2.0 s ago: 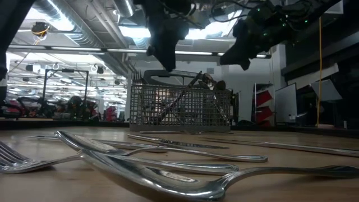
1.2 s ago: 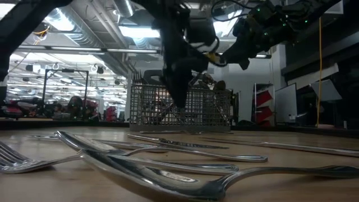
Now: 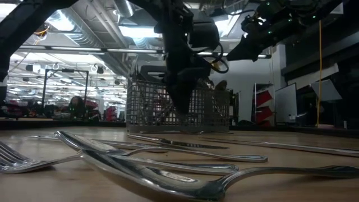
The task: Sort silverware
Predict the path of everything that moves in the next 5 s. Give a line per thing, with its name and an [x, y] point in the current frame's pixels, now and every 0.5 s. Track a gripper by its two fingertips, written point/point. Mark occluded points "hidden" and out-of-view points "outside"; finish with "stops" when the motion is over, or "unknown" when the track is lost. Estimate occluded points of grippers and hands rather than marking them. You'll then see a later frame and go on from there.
silver fork: [166, 132] [166, 132] [166, 132] [166, 132] [166, 132] [166, 132] [166, 132] [166, 132] [165, 132] [162, 131] [172, 127]
robot's left gripper: [181, 112]/[184, 113] [192, 94]/[196, 94] [175, 111]/[177, 112] [164, 115]/[166, 118] [166, 113]/[168, 116] [178, 97]/[181, 97] [179, 115]/[183, 116] [176, 127]/[181, 127] [173, 137]/[177, 139] [171, 138]/[172, 139] [184, 128]/[185, 128]
robot's right gripper: [226, 57]/[227, 59] [227, 56]/[228, 58] [228, 58]/[229, 60] [229, 60]/[230, 62] [229, 61]/[230, 62] stops

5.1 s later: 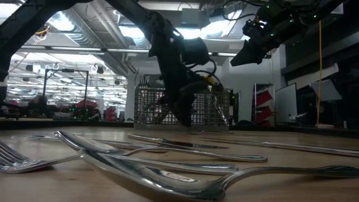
silver fork: [175, 126] [181, 98] [187, 71] [184, 74] [178, 84] [169, 96] [166, 100] [166, 100] [166, 100] [164, 101] [162, 102]
robot's left gripper: [186, 126]/[187, 126] [196, 105]/[197, 104] [197, 67]/[198, 67] [189, 58]/[191, 57] [185, 78]/[186, 78] [177, 94]/[178, 94] [180, 76]/[183, 77] [165, 50]/[169, 48] [172, 68]/[177, 66] [171, 96]/[176, 95] [168, 98]/[173, 99]
robot's right gripper: [230, 63]/[231, 65] [231, 63]/[232, 64] [233, 46]/[234, 47] [233, 46]/[235, 47] [233, 46]/[235, 47] [233, 46]/[235, 47] [229, 41]/[230, 43] [217, 53]/[217, 56] [213, 56]/[214, 58] stops

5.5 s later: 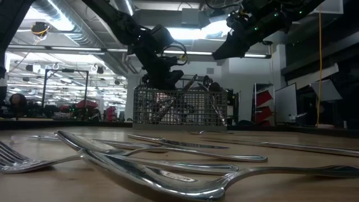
silver fork: [211, 132] [211, 132] [211, 132] [211, 132] [214, 133] [217, 127] [187, 96] [162, 53] [148, 52] [145, 72] [145, 93]
robot's left gripper: [171, 97]/[175, 98] [172, 69]/[176, 69] [145, 54]/[149, 52] [138, 50]/[142, 46] [138, 47]/[141, 43] [137, 47]/[142, 43] [131, 31]/[136, 25] [117, 7]/[121, 1] stops
robot's right gripper: [213, 56]/[214, 58] [213, 57]/[213, 60] [204, 89]/[202, 89] [208, 126]/[205, 124] [208, 137]/[206, 135] [205, 135]/[205, 135] [175, 100]/[175, 101] [152, 36]/[152, 37] [145, 43]/[146, 44] [140, 61]/[140, 61] [139, 77]/[139, 77]

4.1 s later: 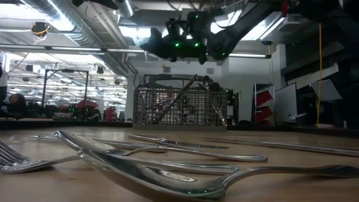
silver fork: [145, 54] [145, 77] [146, 94] [147, 100] stops
robot's left gripper: [119, 9]/[123, 3] [118, 9]/[123, 4] [118, 9]/[123, 4] [118, 10]/[123, 4] [113, 12]/[118, 5] [49, 20]/[59, 14] [2, 30]/[21, 31] outside/[1, 76] outside outside outside
robot's right gripper: [143, 46]/[143, 47] [140, 66]/[140, 66] [139, 77]/[139, 78] [137, 80]/[141, 81] [141, 63]/[145, 64] [152, 48]/[155, 49] [168, 34]/[169, 36] stops

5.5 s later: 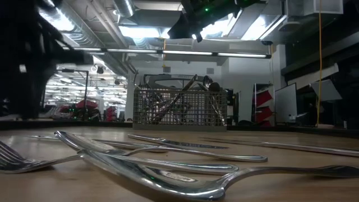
silver fork: [11, 117] [59, 97] [108, 77] [147, 64] [150, 77] [153, 88] [152, 90] [150, 93] [149, 95] [148, 97] [145, 98]
robot's left gripper: [33, 116]/[34, 116] [109, 49]/[110, 49] [137, 43]/[137, 43] [153, 61]/[153, 61] [159, 78]/[159, 78] [160, 78]/[161, 78] [164, 76]/[164, 76] [160, 85]/[161, 85] [160, 86]/[164, 88] [161, 84]/[166, 86] [162, 78]/[167, 79]
robot's right gripper: [168, 34]/[170, 37] [182, 19]/[184, 22] [189, 15]/[191, 18] [189, 15]/[191, 17] [190, 19]/[192, 21] [191, 21]/[193, 23] [198, 10]/[200, 12] [200, 9]/[201, 11] [199, 9]/[201, 11] [200, 13]/[202, 14] [201, 15]/[203, 16]

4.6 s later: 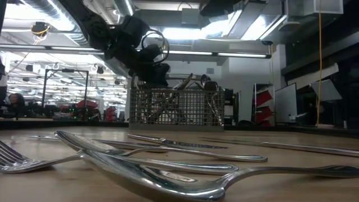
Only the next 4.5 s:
robot's left gripper: [161, 84]/[167, 85] [162, 78]/[167, 79] [166, 70]/[171, 71] [166, 52]/[171, 50] [127, 37]/[132, 33] [108, 31]/[111, 26] [108, 32]/[111, 28] stops
robot's right gripper: [201, 14]/[202, 15] [201, 15]/[203, 16] [201, 16]/[203, 18] [201, 21]/[203, 24] [178, 50]/[181, 53] [173, 72]/[176, 75] [176, 77]/[180, 79] [171, 82]/[175, 85] [168, 77]/[172, 80] [169, 77]/[173, 80]

